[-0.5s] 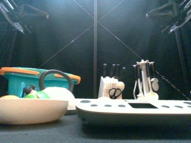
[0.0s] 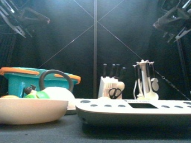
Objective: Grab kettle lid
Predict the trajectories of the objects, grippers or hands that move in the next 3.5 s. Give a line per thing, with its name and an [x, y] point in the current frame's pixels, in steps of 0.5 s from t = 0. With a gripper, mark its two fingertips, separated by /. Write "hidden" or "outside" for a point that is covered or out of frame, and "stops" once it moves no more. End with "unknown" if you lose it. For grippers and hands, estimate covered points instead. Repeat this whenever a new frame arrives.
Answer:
left gripper: [50, 21]/[49, 22] [49, 23]/[48, 25] [49, 26]/[47, 27] [48, 28]/[47, 29] [47, 29]/[46, 31] [47, 30]/[45, 32] stops
right gripper: [154, 25]/[155, 27] [164, 30]/[166, 32] [174, 35]/[177, 37] outside outside outside outside outside

